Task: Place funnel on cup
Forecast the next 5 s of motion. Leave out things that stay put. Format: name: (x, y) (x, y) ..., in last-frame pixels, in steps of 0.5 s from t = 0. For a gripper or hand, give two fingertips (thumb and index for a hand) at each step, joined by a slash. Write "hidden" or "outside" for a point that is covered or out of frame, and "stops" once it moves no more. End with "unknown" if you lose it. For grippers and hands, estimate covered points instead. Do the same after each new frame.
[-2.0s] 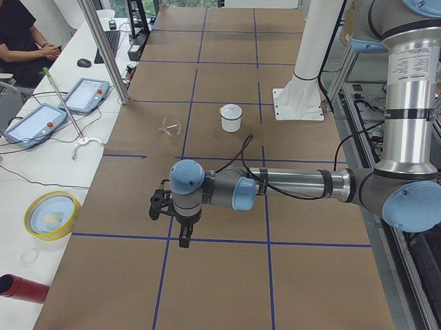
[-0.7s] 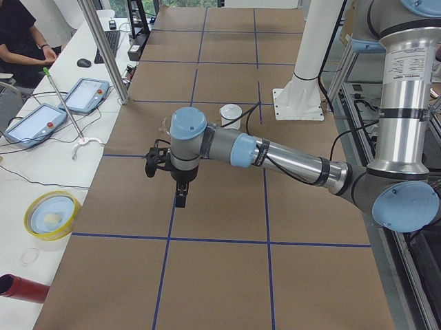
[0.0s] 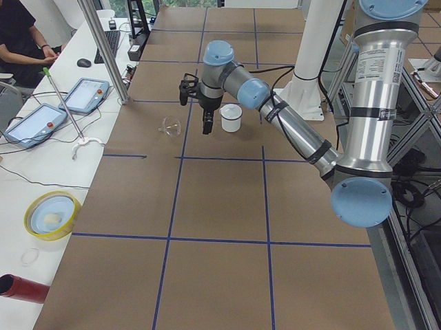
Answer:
white round lid: (231, 110) (231, 110) (231, 110) (231, 110) (231, 110) (231, 110) (231, 110) (230, 109) (222, 104) (214, 109) (208, 128)
robot's left gripper: (204, 136)/(205, 117) (217, 113)/(216, 97) (222, 106)/(221, 92) (225, 108)/(226, 95) (231, 111)/(231, 100) (231, 111)/(231, 102) (230, 112)/(231, 104) (231, 111)/(231, 105) (228, 104)/(228, 100) (212, 103)/(213, 99) (202, 127)/(204, 122)

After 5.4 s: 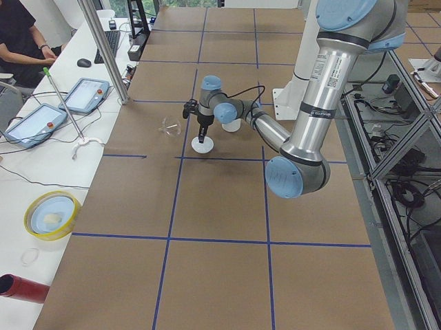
clear funnel: (171, 126) (171, 126) (171, 126) (171, 126) (171, 126) (171, 126) (171, 126) (171, 127) (172, 127) (175, 114) (185, 103)
human hand on the right: (48, 55)/(52, 59) (48, 55)/(52, 59) (48, 55)/(52, 59) (48, 55)/(52, 59) (48, 55)/(52, 59) (48, 55)/(52, 59) (48, 55)/(52, 59) (48, 55)/(52, 59) (48, 55)/(52, 59) (25, 25)/(23, 25) (9, 4)/(3, 1)
robot's left gripper: (201, 143)/(203, 138) (205, 144)/(207, 140) (207, 147)/(210, 138) (204, 136)/(205, 123) (192, 120)/(184, 106) (177, 121)/(167, 107) (174, 126)/(164, 113) (171, 126)/(164, 115) (166, 120)/(166, 119) (164, 105)/(164, 104) (182, 90)/(181, 88)

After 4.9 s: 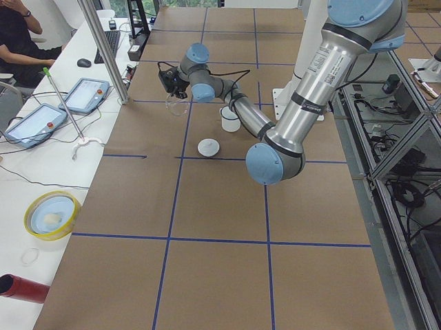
clear funnel: (177, 105) (203, 98) (223, 95) (226, 101) (229, 107) (231, 111) stops
human hand on the right: (10, 4)/(3, 1) (9, 4)/(2, 1) (13, 9)/(7, 7) (27, 27)/(27, 27) (42, 45)/(47, 47) (51, 56)/(58, 58) stops
robot's left gripper: (176, 93)/(176, 92) (200, 87)/(199, 85) (224, 90)/(223, 89) (230, 97)/(230, 96) (232, 101)/(232, 100) (232, 105)/(231, 99) (226, 97)/(225, 87) (191, 98)/(194, 85) (164, 145)/(172, 130) (168, 206)/(180, 185) (174, 236)/(183, 212)

